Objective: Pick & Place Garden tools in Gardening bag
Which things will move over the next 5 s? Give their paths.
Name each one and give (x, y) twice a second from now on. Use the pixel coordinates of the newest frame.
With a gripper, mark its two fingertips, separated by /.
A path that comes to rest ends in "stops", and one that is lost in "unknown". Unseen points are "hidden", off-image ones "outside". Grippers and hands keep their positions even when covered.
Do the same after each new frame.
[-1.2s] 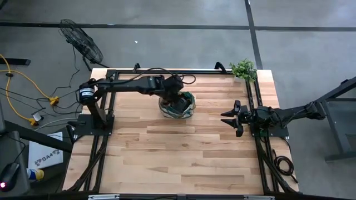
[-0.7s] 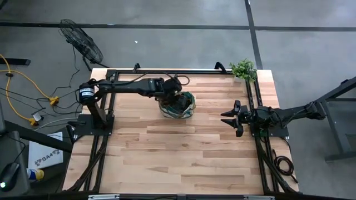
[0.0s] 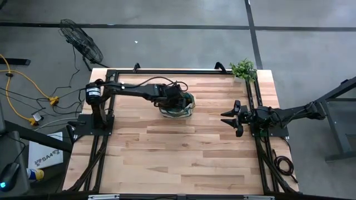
robot's left gripper: (172, 106)/(178, 107) (176, 105)/(182, 106) (176, 99)/(182, 101) (169, 96)/(176, 98) (169, 93)/(176, 95) (169, 92)/(176, 94) (168, 91)/(175, 94) (171, 89)/(174, 90) (175, 91)/(175, 91) (183, 94)/(184, 94) (179, 90)/(179, 90)

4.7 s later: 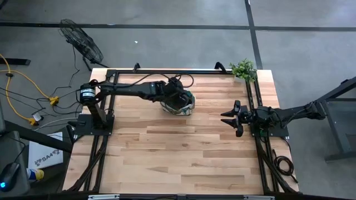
robot's left gripper: (181, 92)/(181, 92) (176, 89)/(176, 89) (178, 91)/(178, 91) (185, 94)/(185, 94) (184, 104)/(184, 104) (181, 104)/(182, 104) (181, 104)/(181, 104) (180, 99)/(181, 99) (177, 94)/(177, 94) (177, 96)/(177, 96) (159, 107)/(159, 107)

